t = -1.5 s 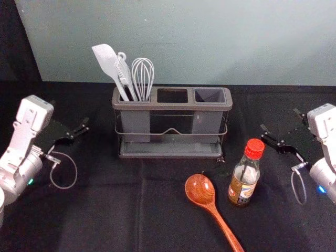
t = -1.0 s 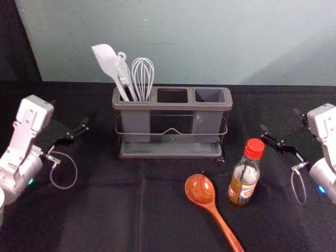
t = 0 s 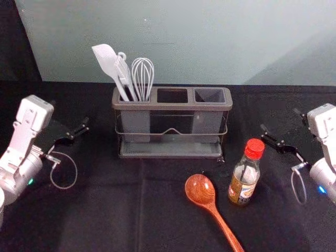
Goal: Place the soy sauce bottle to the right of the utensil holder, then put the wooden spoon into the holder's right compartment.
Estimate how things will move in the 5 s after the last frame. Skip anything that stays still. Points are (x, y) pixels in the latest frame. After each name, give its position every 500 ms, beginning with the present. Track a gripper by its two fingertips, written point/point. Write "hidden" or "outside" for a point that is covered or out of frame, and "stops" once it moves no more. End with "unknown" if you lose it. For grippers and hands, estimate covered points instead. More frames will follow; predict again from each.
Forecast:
soy sauce bottle with red cap: (246, 174) (246, 174) (246, 174) (246, 174) (246, 174) (246, 174) (246, 174) (246, 174) (246, 173) (251, 168) (264, 157)
robot's right gripper: (263, 129)/(293, 113) (263, 129)/(293, 113) (270, 142)/(301, 124) (275, 156)/(306, 134) (281, 154)/(311, 133) (257, 155)/(285, 133) (233, 151)/(260, 130) (226, 150)/(253, 129) (232, 146)/(251, 132) (239, 143)/(249, 135) (253, 128)/(264, 120)

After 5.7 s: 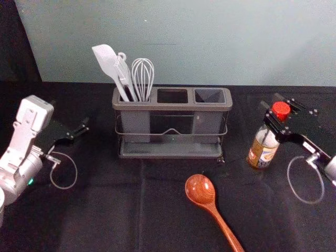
soy sauce bottle with red cap: (268, 137) (256, 127) (246, 122) (240, 122) stops
robot's right gripper: (262, 106)/(273, 100) (251, 96)/(261, 90) (242, 91)/(252, 86) (237, 90)/(250, 84) (234, 90)/(259, 80) (236, 88)/(263, 77) (228, 87)/(256, 69) (199, 140)/(224, 113) (187, 171)/(211, 145) (188, 169)/(211, 143) (184, 184)/(207, 157)

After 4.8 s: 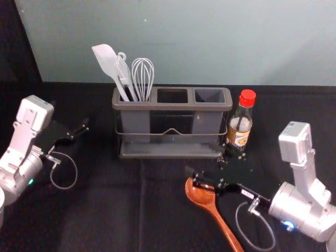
wooden spoon: (213, 210) (213, 210) (213, 210) (213, 210) (213, 210) (213, 210) (213, 210) (214, 208) (219, 201) (226, 187) (233, 165)
robot's right gripper: (187, 172)/(210, 145) (190, 199)/(215, 174) (198, 194)/(226, 174) (188, 200)/(216, 182) (186, 202)/(214, 183) (186, 203)/(214, 185) (185, 202)/(213, 184) (185, 201)/(208, 185) (190, 186)/(214, 170) (193, 175)/(215, 154) (202, 149)/(230, 125)

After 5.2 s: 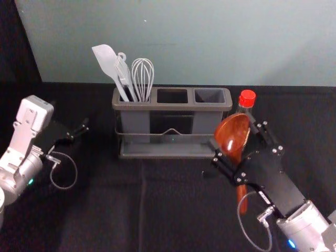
wooden spoon: (235, 156) (238, 155) (236, 149) (227, 122) (218, 81) (208, 56) (200, 36) (198, 56) (198, 81) (201, 90) (204, 96)
robot's right gripper: (210, 141)/(242, 118) (214, 138)/(247, 116) (216, 141)/(248, 118) (203, 107)/(232, 85) (196, 61)/(222, 42) (185, 37)/(211, 19) (175, 17)/outside (173, 35)/(197, 17) (173, 63)/(196, 45) (177, 72)/(200, 54) (182, 76)/(205, 59)

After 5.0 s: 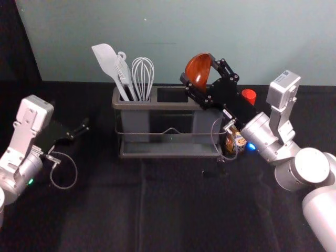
robot's right gripper: (182, 76)/(205, 59) (183, 76)/(207, 59) (184, 72)/(213, 52) (214, 49)/(248, 33) (264, 48)/(301, 36) (279, 67)/(317, 59) (268, 100)/(302, 94) (265, 118)/(297, 104) stops

